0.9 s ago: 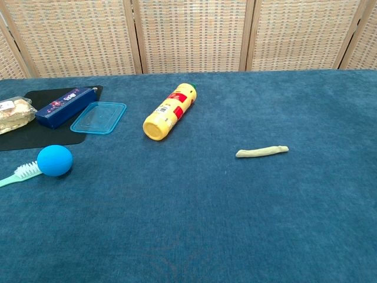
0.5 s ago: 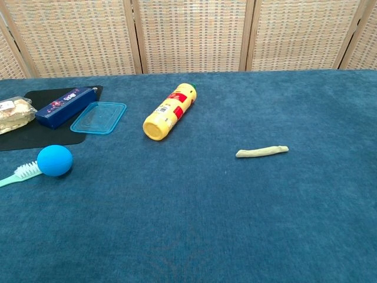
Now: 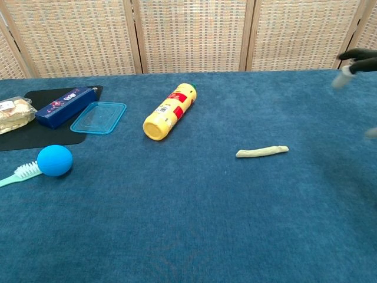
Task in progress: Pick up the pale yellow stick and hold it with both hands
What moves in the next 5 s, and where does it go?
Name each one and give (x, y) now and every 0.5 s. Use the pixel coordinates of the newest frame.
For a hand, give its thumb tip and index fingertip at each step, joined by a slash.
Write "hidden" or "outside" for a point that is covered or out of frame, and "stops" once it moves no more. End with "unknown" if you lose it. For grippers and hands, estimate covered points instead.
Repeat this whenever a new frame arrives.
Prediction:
pale yellow stick: (262, 152) (262, 152) (262, 152) (264, 152) (262, 151) (250, 144) (215, 133) (180, 133) (168, 134) (173, 134) (168, 141)
left robot hand: outside outside outside outside outside outside (0, 80)/(16, 29) (48, 104)/(76, 56) (107, 134)/(134, 98) (133, 139)/(150, 115) (151, 142)/(163, 123)
right robot hand: (366, 134)/(334, 87) (298, 143)/(285, 121) (275, 152)/(268, 141) (278, 156)/(272, 147) (276, 153)/(273, 147) (265, 147)/(262, 140) (233, 139)/(231, 132) (201, 140)/(200, 134) (190, 141)/(190, 135) (193, 141)/(193, 135) (189, 147)/(189, 141)

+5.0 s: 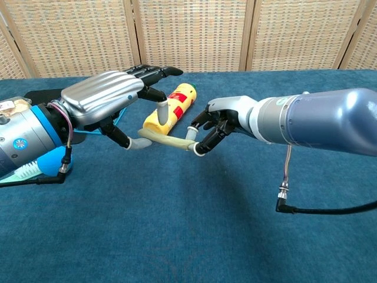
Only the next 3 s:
pale yellow stick: (168, 141) (171, 141) (174, 141) (176, 142) (180, 140) (169, 131) (137, 121)
left robot hand: (151, 142)/(163, 123) (154, 144)/(163, 128) (157, 143)/(163, 132) (159, 141)/(164, 134) (159, 139)/(163, 132) (146, 130)/(149, 123) (116, 117)/(120, 112)
right robot hand: (189, 147)/(189, 141) (192, 147)/(192, 141) (194, 147)/(194, 142) (198, 148)/(197, 143) (203, 145)/(202, 141) (218, 136)/(217, 133) (247, 122)/(245, 122)

